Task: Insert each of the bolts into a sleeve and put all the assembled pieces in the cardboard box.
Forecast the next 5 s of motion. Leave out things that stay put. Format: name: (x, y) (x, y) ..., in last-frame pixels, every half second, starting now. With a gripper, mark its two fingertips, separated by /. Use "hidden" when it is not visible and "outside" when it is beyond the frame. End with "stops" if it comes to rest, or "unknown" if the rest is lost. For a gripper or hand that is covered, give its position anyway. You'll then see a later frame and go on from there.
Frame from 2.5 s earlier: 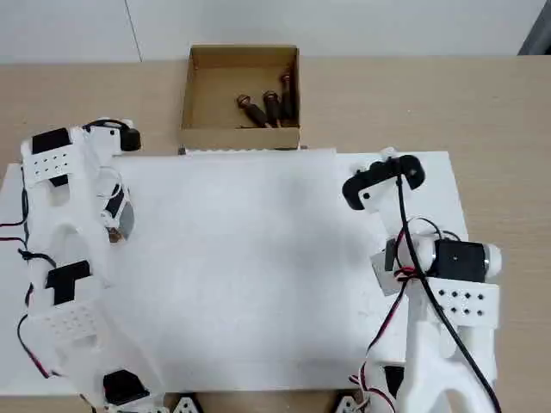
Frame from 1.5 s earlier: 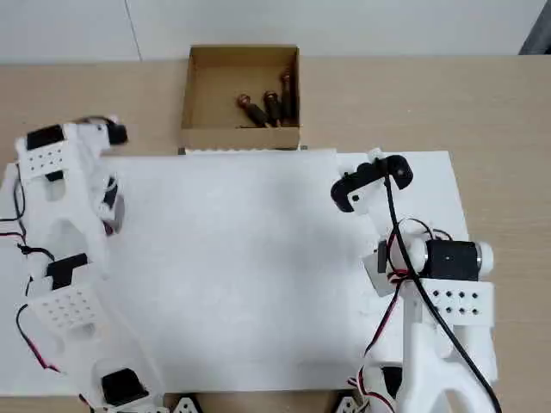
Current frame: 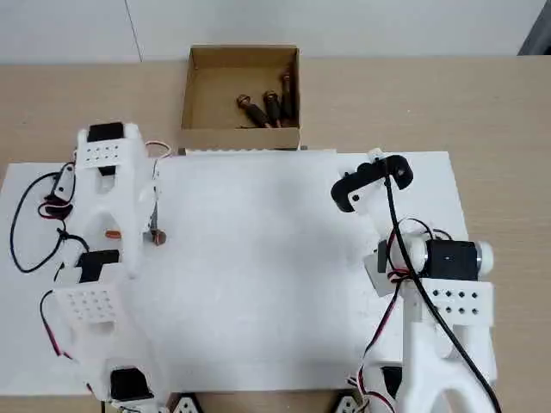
copper-coloured bolt: (136, 236) (139, 229) (142, 222) (145, 220) (147, 220) (148, 220) (148, 220) (147, 221) (144, 223) (142, 225) hidden
left gripper: (152, 229)/(145, 245) (156, 223)/(148, 238) (159, 217)/(150, 231) (159, 205)/(145, 217) (157, 188)/(135, 200) (155, 183)/(123, 183) (144, 200)/(132, 175) (143, 213)/(138, 183) (148, 223)/(145, 197) (154, 234)/(152, 210) (159, 222)/(158, 205)

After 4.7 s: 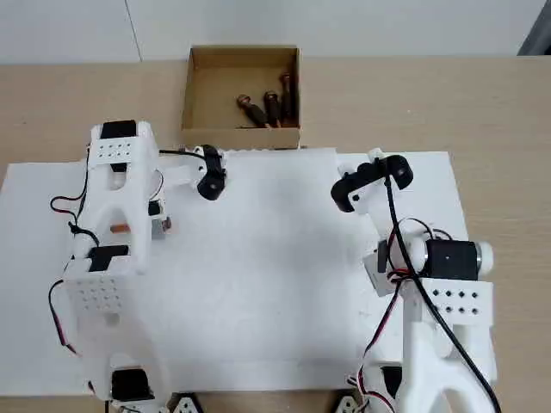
copper-coloured bolt: (141, 226) hidden hidden (208, 200) (205, 215) (204, 235) (205, 235) (209, 225) (202, 210) (201, 207) (211, 215)
black sleeve: hidden hidden hidden hidden hidden (349, 227) (321, 235) (275, 247) (260, 252) stops
left gripper: (156, 238)/(155, 216) (161, 212)/(160, 198) (180, 195)/(174, 185) (207, 192)/(194, 187) (215, 207)/(200, 206) (212, 222)/(194, 224) (210, 218)/(190, 223) (209, 206)/(187, 212) (201, 191)/(179, 200) (199, 188)/(176, 196) (210, 194)/(188, 202)
right gripper: (386, 279)/(400, 271) (388, 275)/(402, 268) (393, 267)/(409, 262) (392, 258)/(410, 256) (384, 249)/(402, 248) (353, 234)/(372, 233) (307, 235)/(327, 230) (261, 248)/(281, 238) (247, 254)/(264, 241) (243, 254)/(261, 240) (242, 253)/(260, 239)

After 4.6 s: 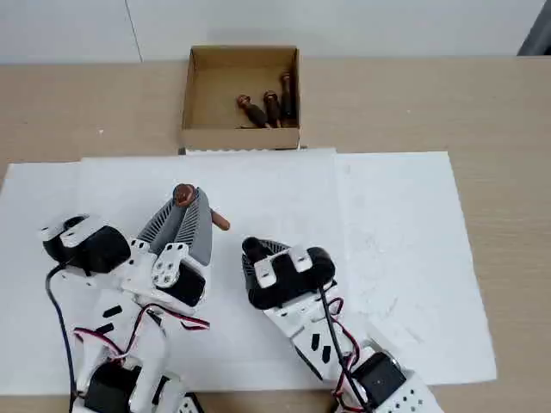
copper-coloured bolt: (201, 207) (214, 216) (224, 224) (232, 229) (247, 251) (257, 260) (258, 261) (272, 255) (295, 246) (317, 237) (326, 220)
black sleeve: (257, 252) (257, 252) (257, 251) (256, 251) (252, 254) (254, 256) (255, 256) (269, 250) (292, 241) (315, 232) (324, 216)
left gripper: (199, 188)/(176, 196) (212, 196)/(191, 203) (223, 203)/(202, 209) (232, 209)/(211, 214) (247, 233)/(226, 235) (262, 252)/(221, 240) (243, 247)/(194, 235) (216, 246)/(174, 237) (190, 250)/(161, 243) (164, 255)/(147, 249) (152, 257)/(141, 252)
right gripper: (243, 254)/(261, 240) (242, 252)/(260, 239) (242, 251)/(259, 237) (242, 251)/(259, 237) (239, 253)/(256, 240) (241, 252)/(258, 239) (241, 252)/(259, 238) (254, 247)/(272, 235) (276, 239)/(295, 230) (299, 230)/(319, 224) (308, 217)/(329, 212)

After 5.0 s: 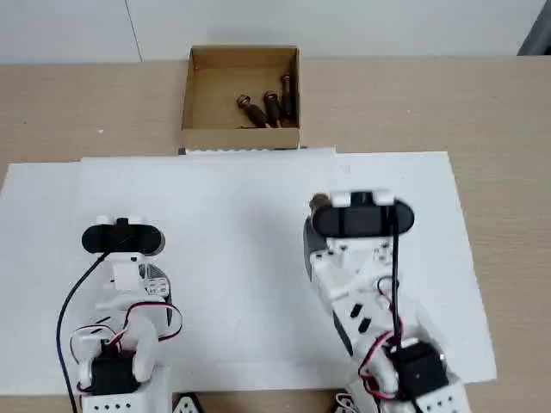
copper-coloured bolt: (326, 220) (307, 145) (274, 81) hidden hidden hidden (238, 115) stops
black sleeve: (324, 216) (306, 144) (273, 73) hidden hidden hidden (232, 114) stops
right gripper: (308, 217)/(329, 212) (293, 145)/(313, 138) (261, 79)/(280, 72) (244, 90)/(260, 81) (238, 105)/(257, 84) (235, 108)/(258, 81) (255, 86)/(282, 62) (306, 83)/(333, 68) (362, 126)/(385, 119) (401, 169)/(421, 168) (377, 212)/(392, 211)

